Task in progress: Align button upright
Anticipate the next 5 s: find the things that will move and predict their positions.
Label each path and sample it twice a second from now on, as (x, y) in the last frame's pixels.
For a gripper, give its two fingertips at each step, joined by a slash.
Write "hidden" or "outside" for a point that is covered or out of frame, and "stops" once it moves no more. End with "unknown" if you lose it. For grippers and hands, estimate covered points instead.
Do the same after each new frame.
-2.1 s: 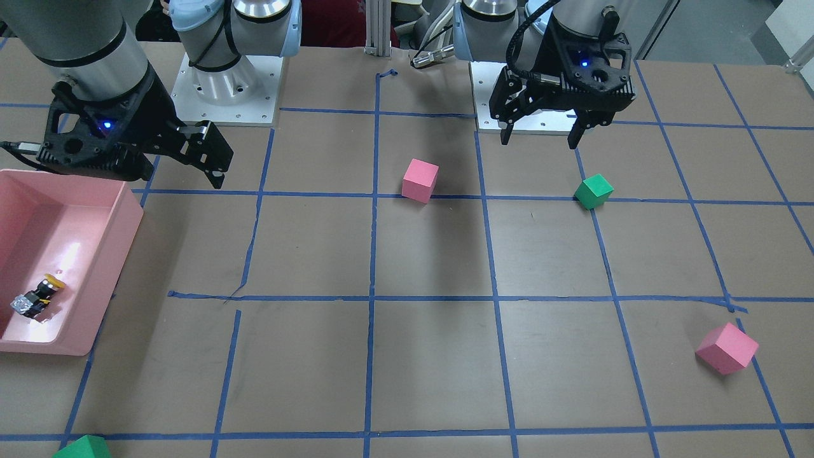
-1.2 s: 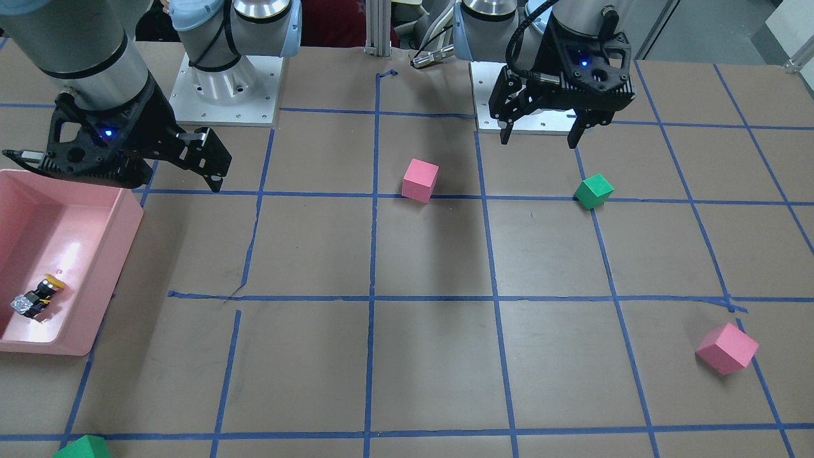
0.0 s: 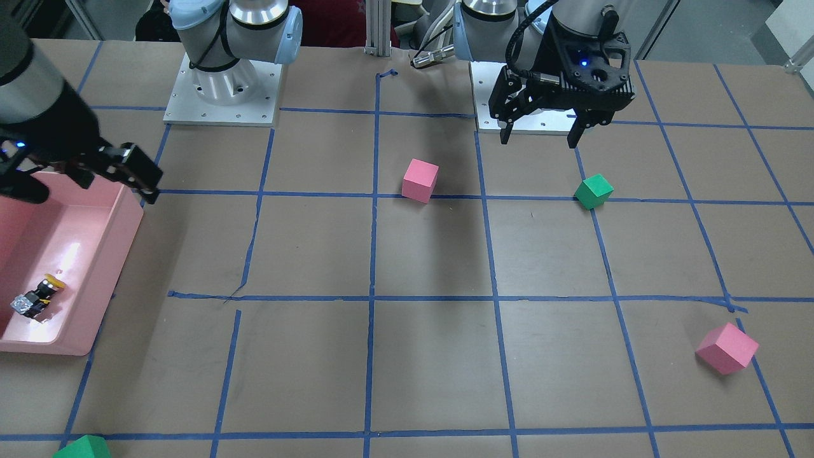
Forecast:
yellow-capped push button: (38, 295) (38, 295) (38, 295) (38, 295) (38, 295) (34, 295) (19, 293) (4, 292) (51, 303) (111, 318) (213, 342)
robot's right gripper: (145, 196)/(84, 181) (55, 232)/(1, 213) (27, 272)/outside (31, 291)/outside (48, 290)/(1, 278) (53, 291)/(10, 280) (51, 288)/(33, 283) (22, 276)/(5, 271) (15, 272)/outside (118, 292)/(97, 291) (237, 321)/(217, 323)

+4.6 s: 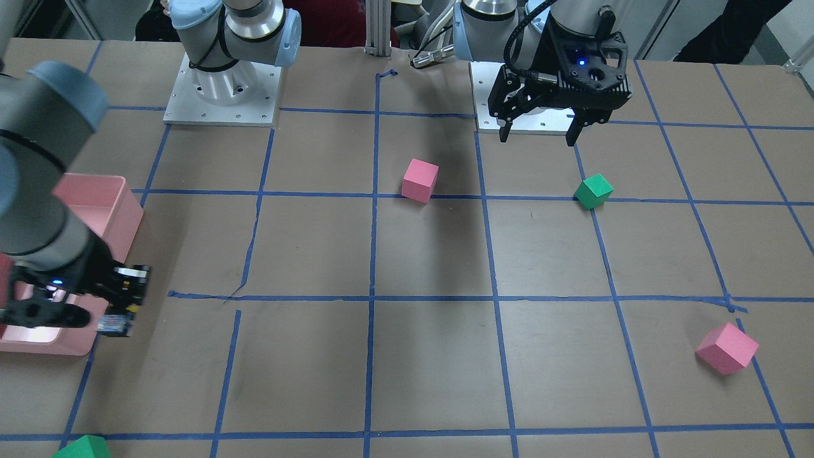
yellow-capped push button: (118, 319) (226, 345) (296, 361) hidden hidden hidden (374, 352) stops
robot's right gripper: (133, 295)/(112, 294) (250, 325)/(230, 327) (324, 343)/(305, 346) (362, 351)/(344, 353) (385, 339)/(367, 340) (385, 335)/(367, 336) (400, 329)/(353, 332) (378, 305)/(325, 308) (302, 265)/(244, 262) (266, 216)/(204, 214) (240, 186)/(176, 187)

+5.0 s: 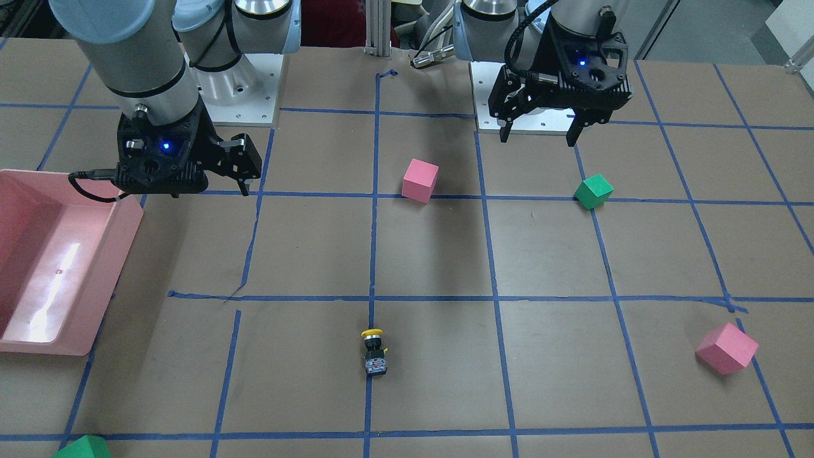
robot's left gripper: (571, 137)/(506, 137) (571, 137)/(506, 136) (571, 137)/(506, 137) (570, 137)/(505, 137) (568, 139)/(504, 139) (556, 190)/(495, 191) (502, 240)/(446, 242) (458, 274)/(410, 276) (434, 305)/(387, 305) (415, 320)/(371, 319) (403, 331)/(360, 329)
robot's right gripper: (241, 187)/(176, 188) (236, 173)/(172, 173) (239, 172)/(174, 173) (242, 172)/(178, 173) (243, 172)/(179, 174) (244, 172)/(181, 173) stops

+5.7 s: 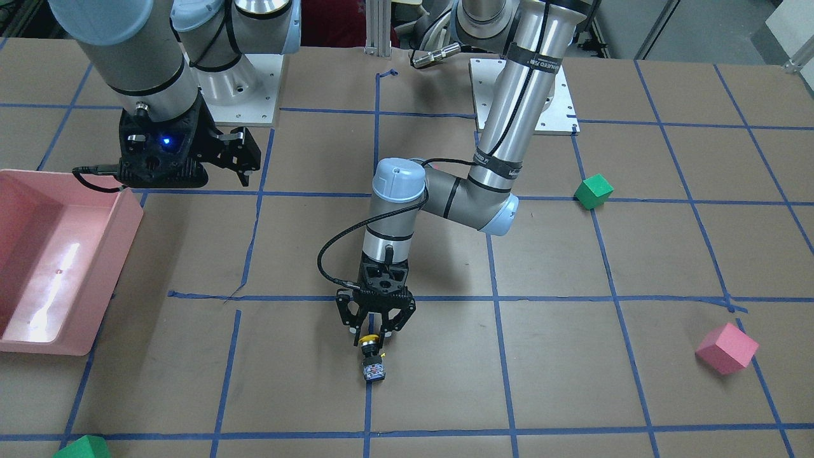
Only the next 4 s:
yellow-capped push button: (371, 359) (370, 338) (370, 316) (369, 298) (369, 288) (369, 286) (370, 290) stops
robot's left gripper: (389, 330)/(367, 329) (389, 329)/(368, 328) (387, 297)/(366, 298) (379, 263)/(359, 266) (381, 256)/(362, 262) (383, 265)/(365, 272) (397, 264)/(359, 280) (459, 238)/(406, 251) (520, 163)/(460, 166)
robot's right gripper: (241, 178)/(178, 178) (229, 179)/(164, 177) (226, 178)/(160, 177) (227, 178)/(161, 176) (227, 177)/(162, 176) stops

